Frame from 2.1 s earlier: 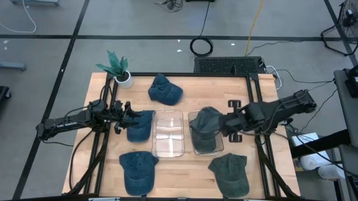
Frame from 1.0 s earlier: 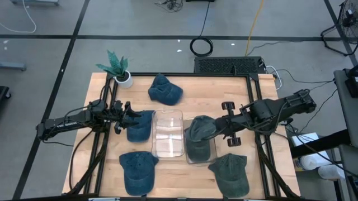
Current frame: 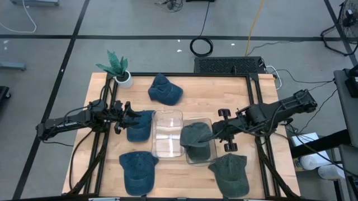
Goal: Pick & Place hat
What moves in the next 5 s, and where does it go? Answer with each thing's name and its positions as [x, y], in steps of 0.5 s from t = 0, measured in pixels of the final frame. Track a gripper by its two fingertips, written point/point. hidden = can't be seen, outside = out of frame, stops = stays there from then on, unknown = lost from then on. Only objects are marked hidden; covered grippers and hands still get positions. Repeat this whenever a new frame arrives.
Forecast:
green baseball cap: [196, 136] [200, 150] [208, 162] [207, 162] [207, 162] [205, 160] [204, 159] [199, 146] [200, 144] [198, 146] [198, 147]
robot's right gripper: [217, 136]/[216, 134] [220, 163]/[216, 155] [213, 154]/[209, 146] [209, 153]/[205, 145] [207, 148]/[203, 139] [209, 152]/[208, 151] [211, 155]/[211, 155] [210, 141]/[210, 141] [209, 141]/[209, 141] [204, 147]/[204, 147] [204, 145]/[204, 145]

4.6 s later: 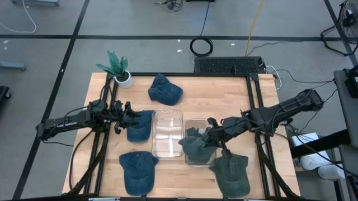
robot's right gripper: [203, 146]/[203, 146] [204, 145]/[204, 145] [204, 141]/[204, 141] [205, 139]/[205, 139] [205, 135]/[205, 135] [205, 132]/[205, 132] [205, 131]/[205, 129] [206, 125]/[208, 118] [198, 131]/[198, 123] [188, 139]/[188, 139] [195, 132]/[195, 132]

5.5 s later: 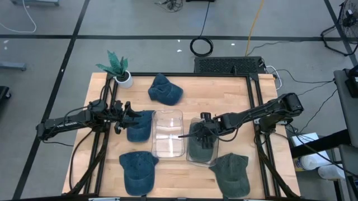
robot's right gripper: [197, 132]/[197, 132] [198, 136]/[198, 136] [198, 144]/[198, 144] [200, 145]/[200, 145] [201, 145]/[201, 145] [197, 144]/[197, 144] [202, 153]/[202, 153] [223, 135]/[223, 135] [218, 132]/[218, 132] [217, 129]/[217, 129] [225, 157]/[224, 155]

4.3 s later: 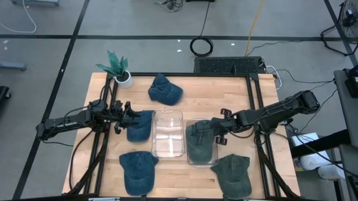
green baseball cap: [233, 176] [233, 176] [233, 177] [233, 177] [233, 177] [233, 177] [231, 179] [228, 176] [232, 165] [227, 165] [225, 164]
robot's right gripper: [214, 128]/[214, 128] [224, 146]/[224, 146] [234, 163]/[234, 157] [243, 168]/[245, 163] [243, 167]/[246, 162] [244, 165]/[245, 164] [242, 168]/[242, 168] [238, 163]/[238, 163] [241, 162]/[241, 162] [240, 160]/[240, 160] [237, 156]/[237, 156]

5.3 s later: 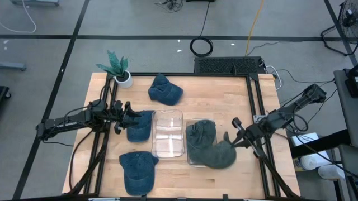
green baseball cap: [217, 154] [208, 137] [207, 126] [212, 117] [217, 117] [215, 129] [207, 135] [204, 125] [203, 137] [202, 142] [201, 143]
robot's right gripper: [232, 147]/[232, 147] [225, 134]/[225, 134] [216, 120]/[216, 120] [228, 117]/[228, 117] [227, 107]/[227, 107] [242, 128]/[242, 128] [221, 126]/[221, 126] [213, 119]/[213, 119] [213, 132]/[213, 132] [207, 133]/[207, 133] [206, 143]/[206, 143]

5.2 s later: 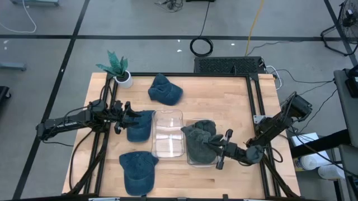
robot's right gripper: [206, 143]/[206, 143] [206, 145]/[208, 140] [208, 145]/[212, 133] [210, 147]/[212, 138] [206, 142]/[206, 142] [204, 143]/[204, 143] [201, 143]/[201, 143] [205, 147]/[205, 147] [219, 131]/[219, 131] [227, 115]/[227, 115] [230, 110]/[230, 110]

